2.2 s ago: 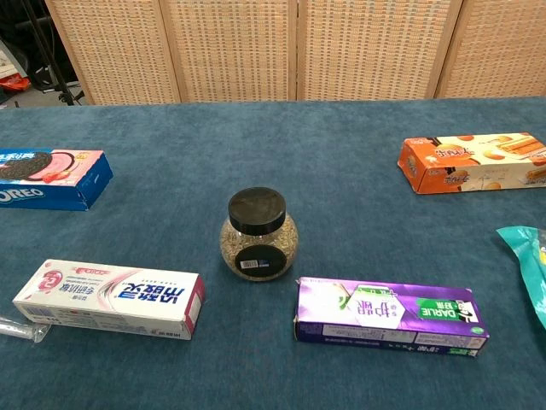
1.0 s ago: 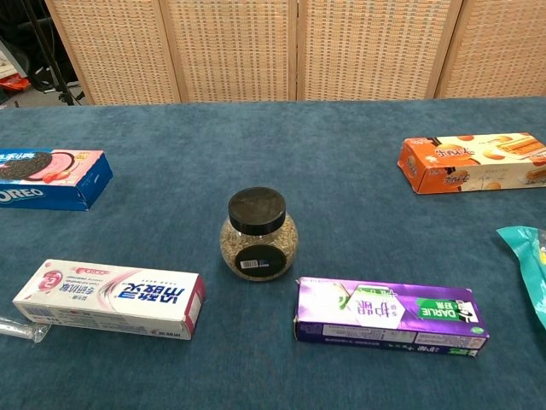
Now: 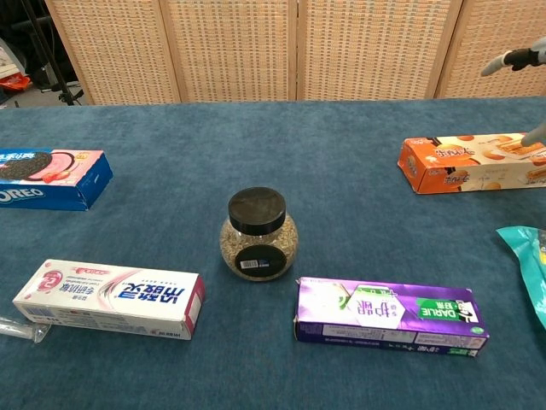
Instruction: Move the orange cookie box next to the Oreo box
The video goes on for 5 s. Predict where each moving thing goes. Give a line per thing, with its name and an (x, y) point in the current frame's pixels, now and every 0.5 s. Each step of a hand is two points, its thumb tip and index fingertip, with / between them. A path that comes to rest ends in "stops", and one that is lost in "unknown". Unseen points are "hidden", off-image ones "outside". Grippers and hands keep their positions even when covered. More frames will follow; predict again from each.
orange cookie box: (478, 163) (478, 163) (478, 163) (478, 163) (480, 165) (469, 141) (442, 119) (378, 128) (345, 147) (337, 170) (335, 173)
right robot hand: (523, 143)/(482, 73) (502, 156)/(468, 98) (497, 172)/(465, 118) (494, 180)/(467, 132) (489, 181)/(476, 141) (473, 157)/(466, 117) (445, 134)/(439, 93) (383, 143)/(376, 101) (350, 160)/(346, 117) (347, 166)/(335, 121) (367, 155)/(349, 93)

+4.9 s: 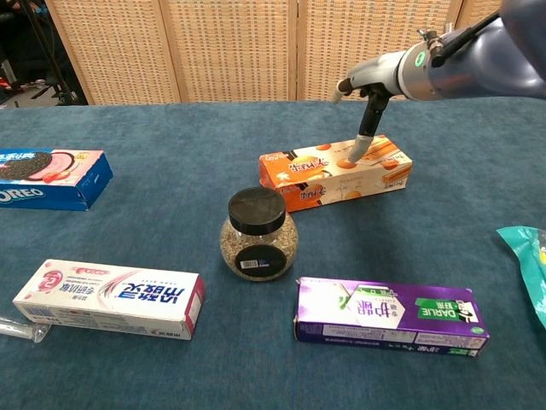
right robot hand: (352, 161)/(335, 102) (427, 132)/(404, 56) (535, 155)/(517, 60) outside outside outside outside outside outside outside outside
left robot hand: outside outside outside outside outside (117, 103)/(154, 30) (228, 115)/(255, 57) (288, 157)/(302, 105) (306, 176)/(313, 119) (322, 191)/(326, 133) (318, 201)/(321, 147)

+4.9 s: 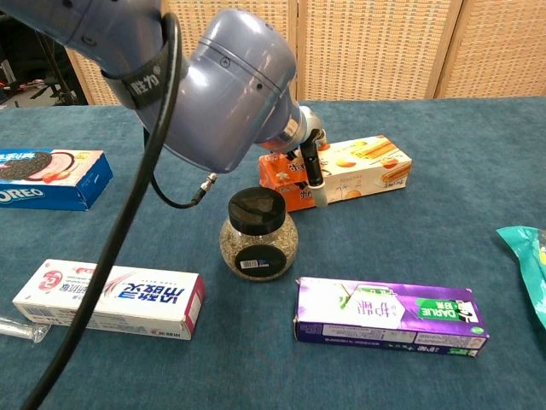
orange cookie box: (335, 173) (329, 165) (306, 143) (271, 138) (239, 143) (210, 159) (184, 166) (170, 176) (164, 184) stops
left robot hand: (322, 205)/(324, 147) (300, 185)/(306, 142) (278, 162)/(285, 119) (238, 156)/(255, 112) (202, 159)/(231, 115) (172, 174)/(206, 132) (146, 181)/(183, 138) (131, 188)/(173, 147) (121, 198)/(167, 154) (114, 190)/(165, 134) (90, 126)/(133, 53)

